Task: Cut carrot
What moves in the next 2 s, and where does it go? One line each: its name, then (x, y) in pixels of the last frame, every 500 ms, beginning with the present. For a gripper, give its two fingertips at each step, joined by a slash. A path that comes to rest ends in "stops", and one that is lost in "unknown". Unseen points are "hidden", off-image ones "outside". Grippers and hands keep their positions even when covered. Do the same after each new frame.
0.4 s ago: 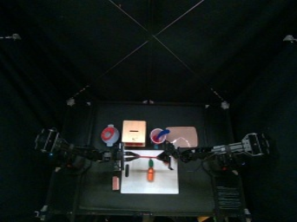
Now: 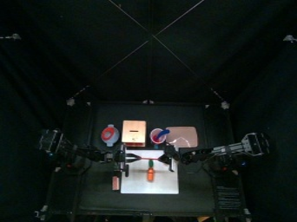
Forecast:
red toy knife: (151, 159) (156, 171) stops
left gripper: (141, 159)/(141, 157) (146, 171)/(146, 169) stops
right gripper: (158, 159)/(157, 160) (163, 170)/(163, 172) (163, 171)/(163, 173) stops

